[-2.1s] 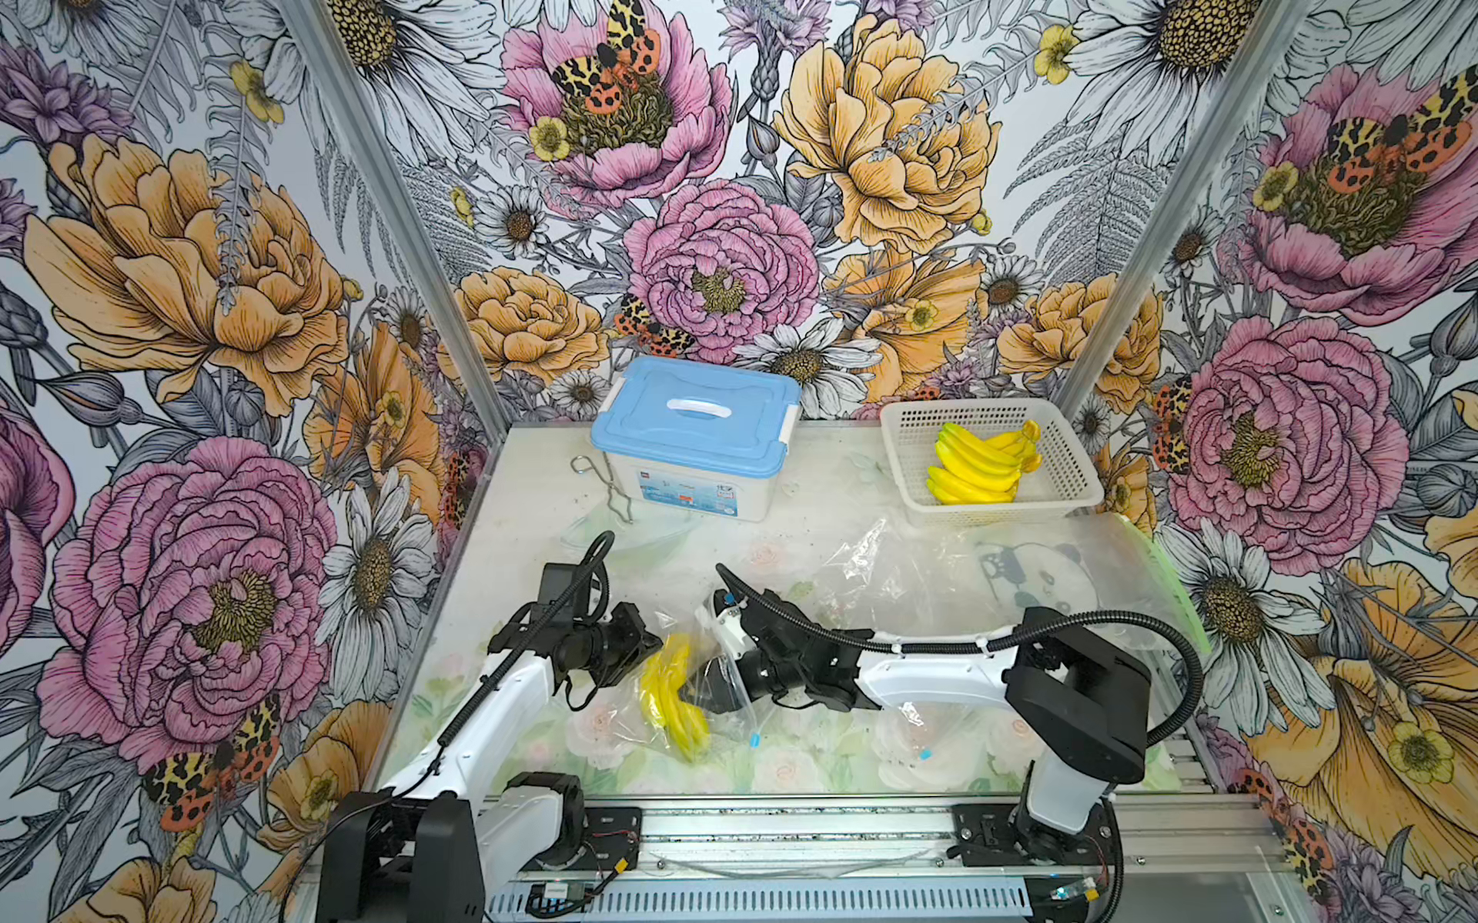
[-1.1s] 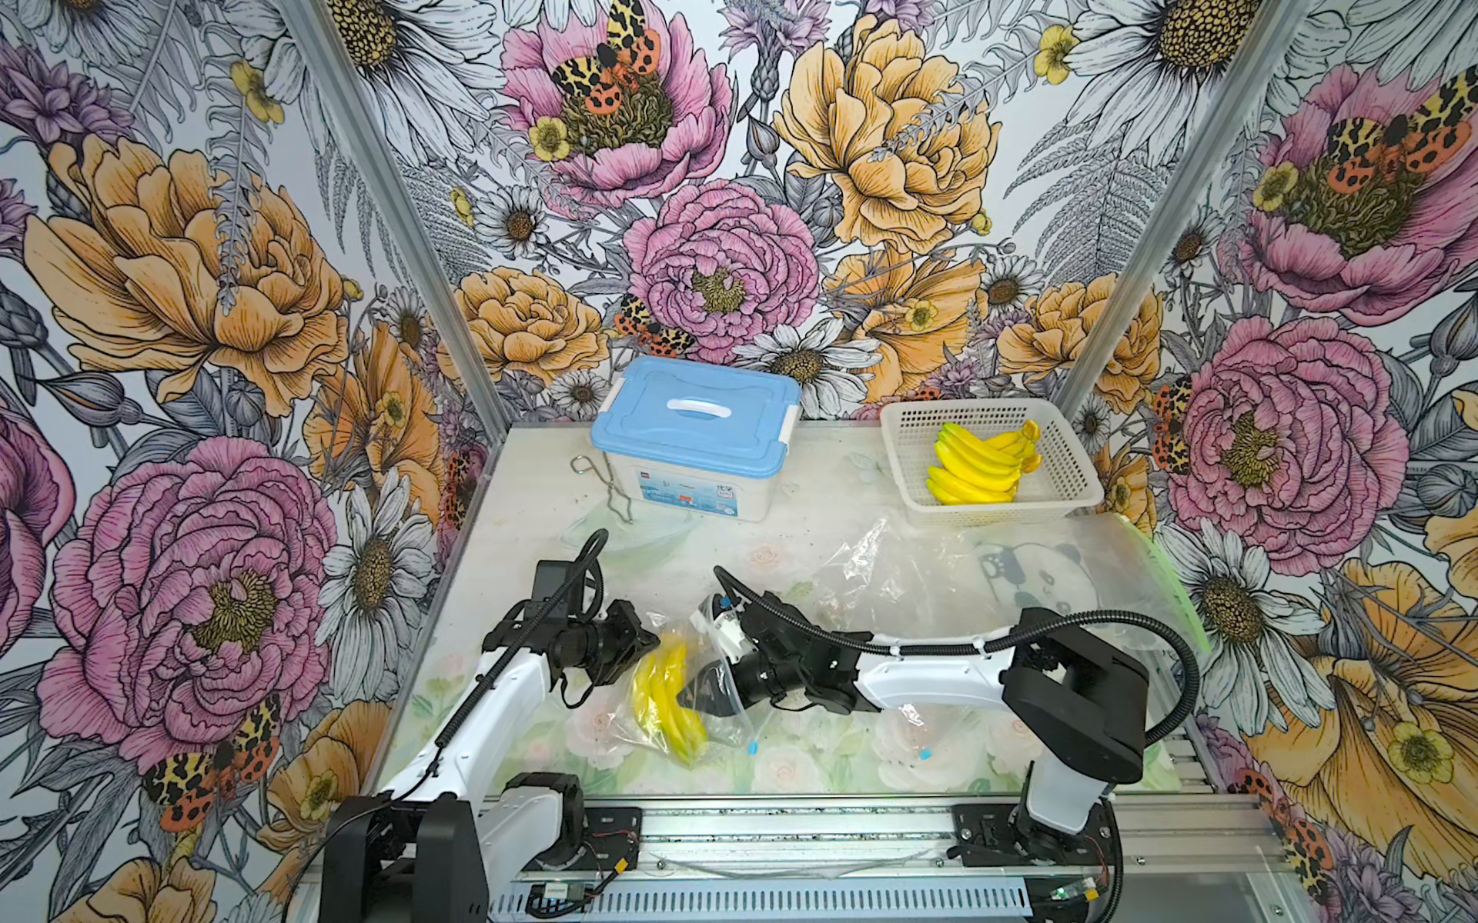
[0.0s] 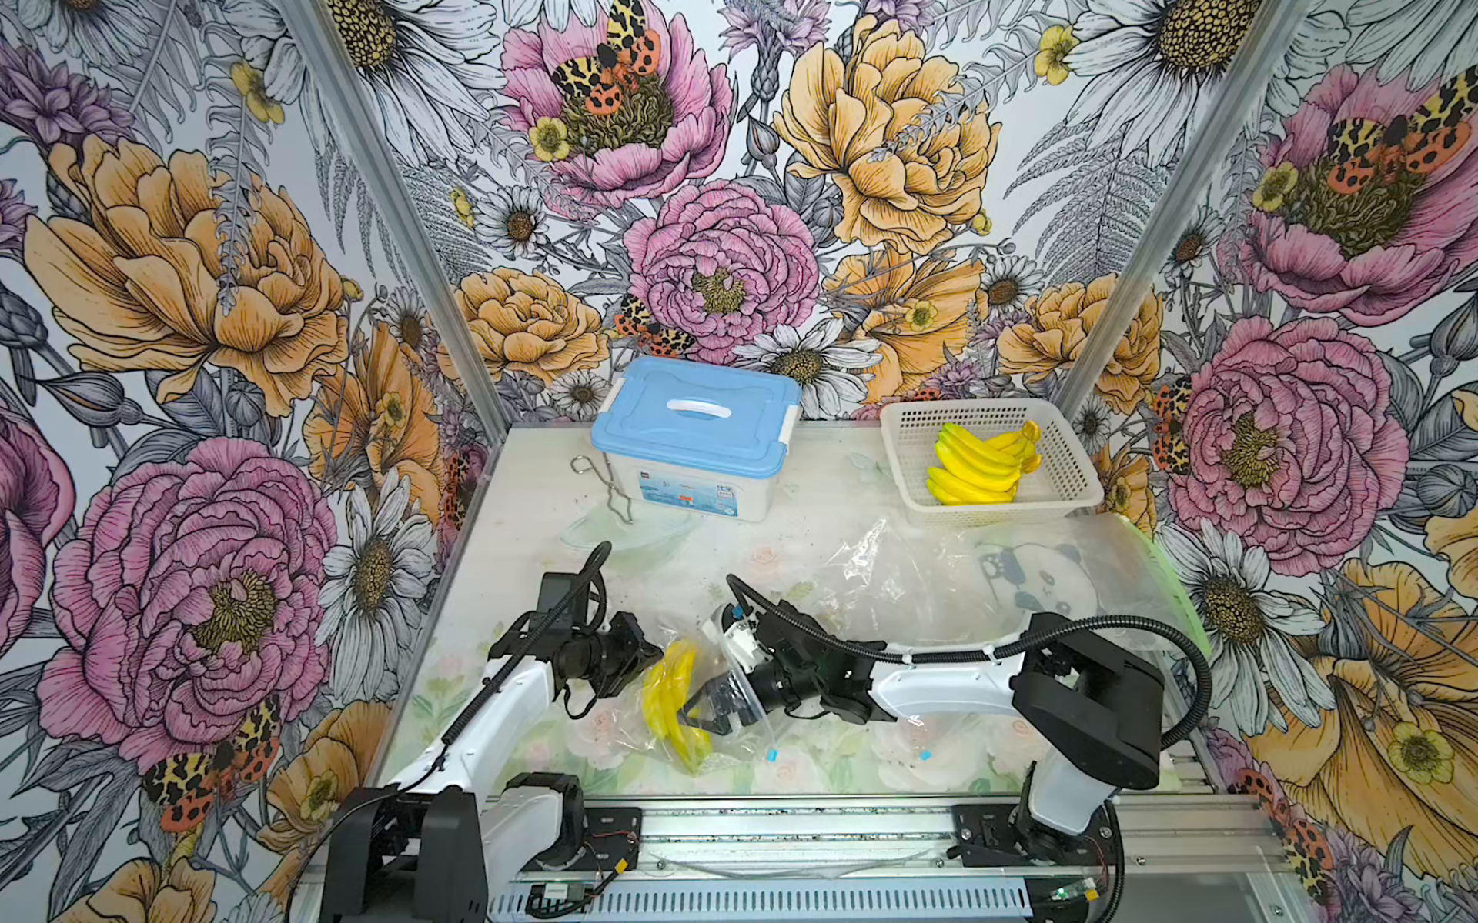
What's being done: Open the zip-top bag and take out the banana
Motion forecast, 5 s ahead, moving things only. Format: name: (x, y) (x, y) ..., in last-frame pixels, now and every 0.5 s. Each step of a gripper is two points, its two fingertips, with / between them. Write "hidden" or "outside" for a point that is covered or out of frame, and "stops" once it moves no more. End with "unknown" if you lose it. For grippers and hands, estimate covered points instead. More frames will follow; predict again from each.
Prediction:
yellow banana bunch: (674, 704) (674, 704) (674, 704) (702, 689) (749, 661) (803, 629) (849, 591) (901, 515) (912, 458) (893, 429) (891, 408)
clear zip-top bag: (686, 695) (681, 695) (681, 695) (697, 686) (719, 671) (730, 660) (729, 655) (739, 659) stops
robot's left gripper: (661, 655)/(662, 654) (663, 650)/(664, 650) (664, 652)/(665, 651) (648, 643)/(648, 643) (634, 632)/(635, 631) (634, 631)/(635, 630) (624, 630)/(624, 629) (625, 630)/(625, 629) (683, 614)/(704, 583) (643, 554)/(688, 524) (613, 577)/(664, 547)
robot's right gripper: (678, 718)/(711, 701) (666, 720)/(708, 699) (668, 713)/(690, 703) (710, 706)/(719, 702) (757, 681)/(765, 677) (804, 656)/(812, 652) (838, 633)/(847, 631) (915, 518)/(926, 519) (889, 465)/(898, 467) (886, 438)/(895, 440) (868, 435)/(876, 437)

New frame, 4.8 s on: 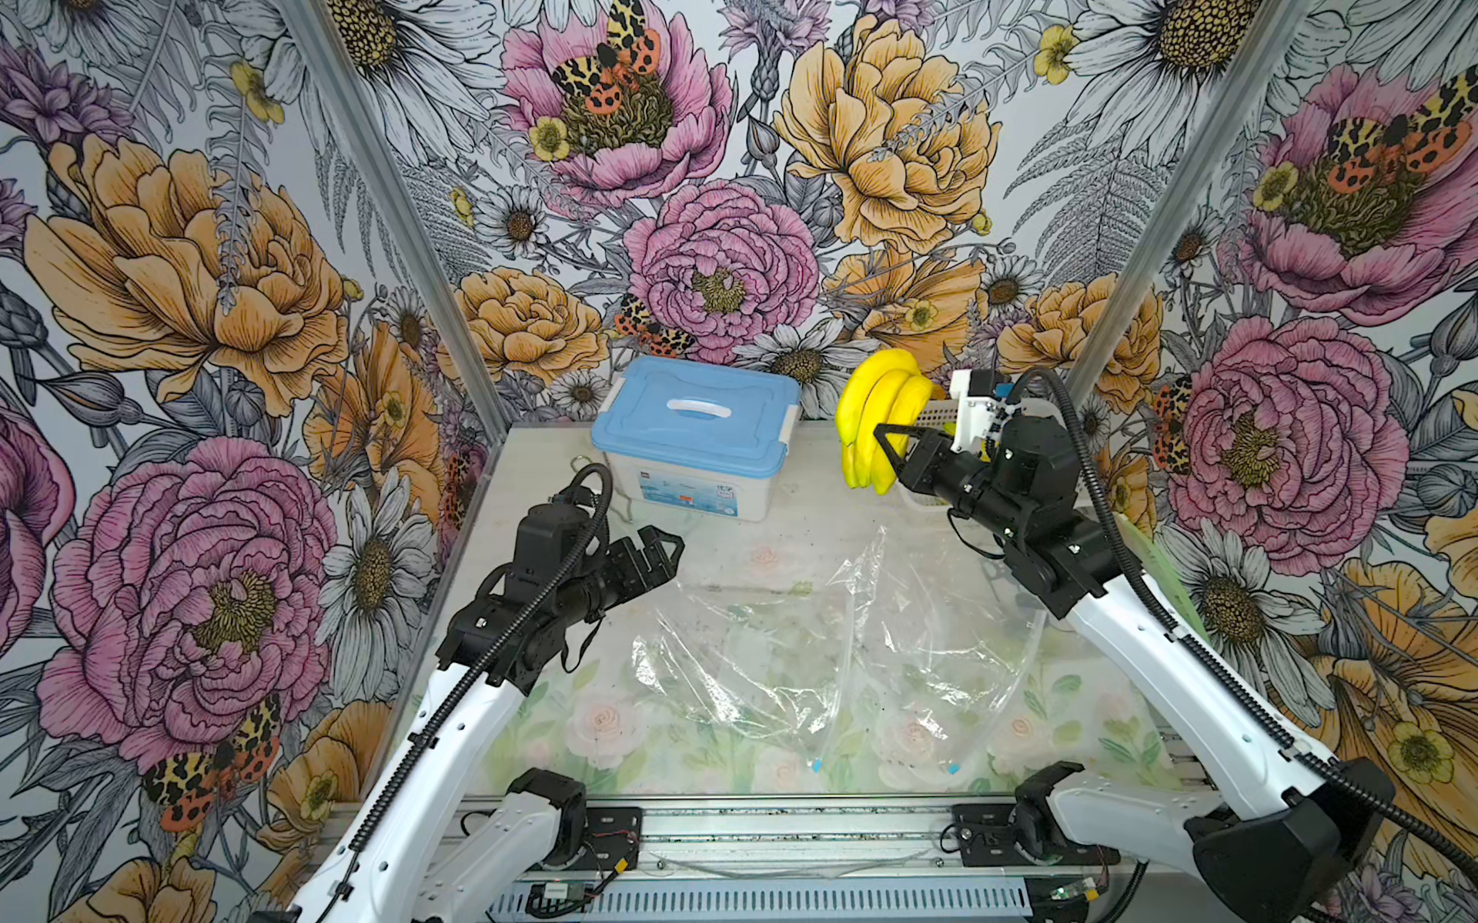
yellow banana bunch: (882, 413) (902, 403) (934, 410) (950, 446) (940, 461) stops
robot's left gripper: (629, 569)/(679, 543) (641, 582)/(692, 557) (651, 615)/(699, 583) (635, 610)/(678, 570) (639, 611)/(682, 569) (639, 612)/(681, 572) (580, 578)/(629, 541) (529, 529)/(595, 515) (507, 541)/(576, 527) (494, 560)/(565, 542) (499, 570)/(570, 553)
robot's right gripper: (878, 429)/(886, 432) (882, 424)/(890, 427) (938, 382)/(945, 387) (945, 428)/(955, 437) (943, 441)/(978, 471) (847, 463)/(879, 476) (849, 505)/(886, 516) (916, 442)/(961, 451) (978, 462)/(1040, 474) (1032, 504)/(1097, 528) (1026, 541)/(1086, 567)

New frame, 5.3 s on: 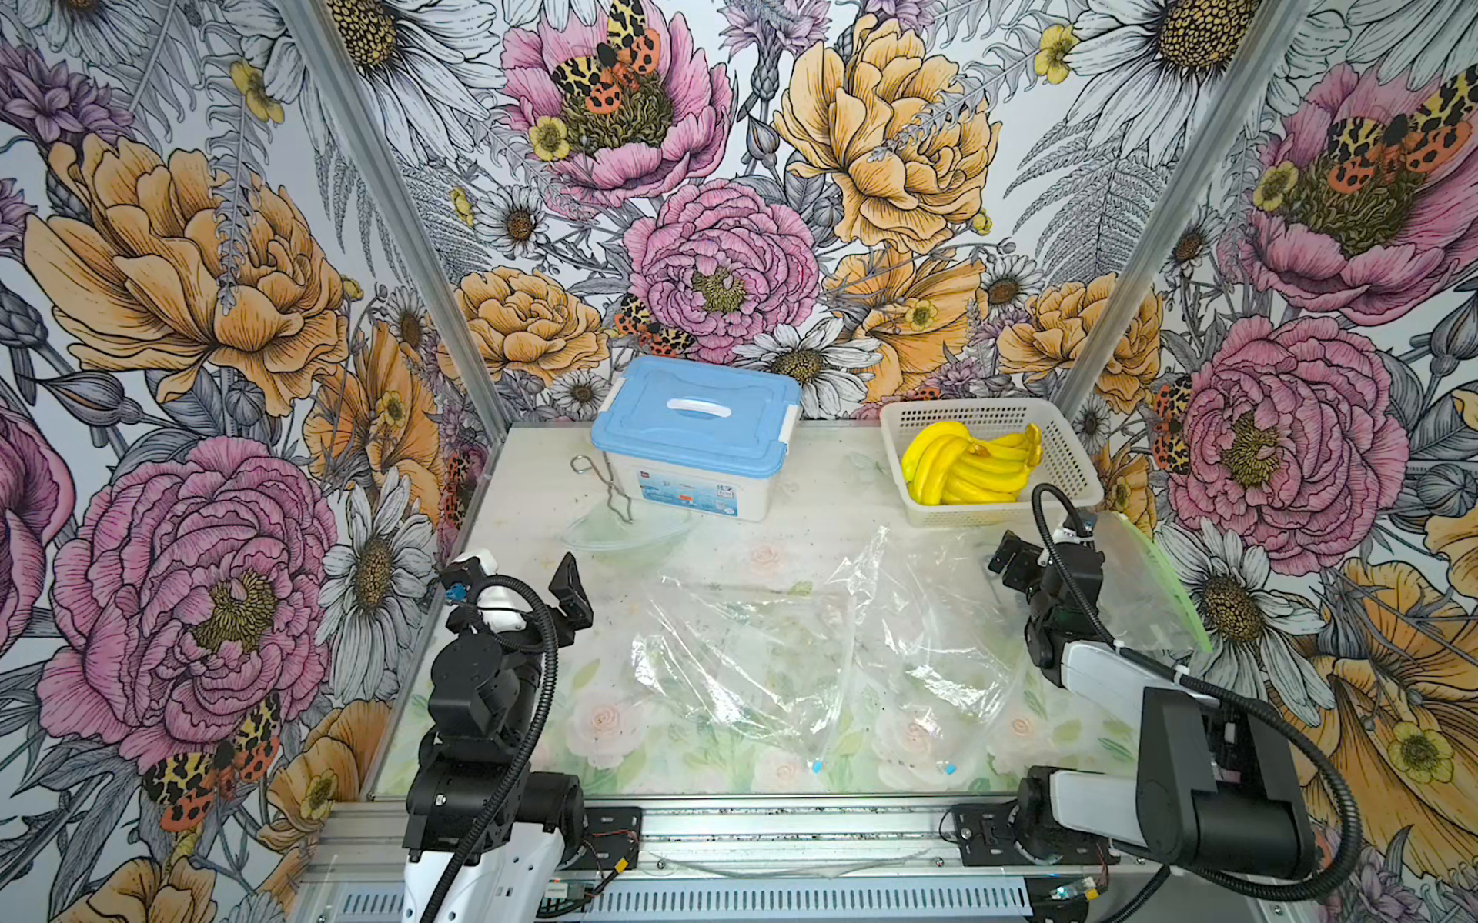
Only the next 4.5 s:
robot's left gripper: (500, 576)/(570, 557) (506, 580)/(572, 556) (518, 576)/(577, 554) (542, 544)/(599, 532) (540, 548)/(597, 537) (558, 532)/(615, 526) stops
robot's right gripper: (1008, 534)/(1066, 556) (996, 531)/(1053, 549) (973, 528)/(1030, 537) (962, 527)/(1018, 532) (959, 528)/(1014, 531) (946, 543)/(1001, 539) (965, 536)/(1023, 542) (963, 531)/(1021, 537) stops

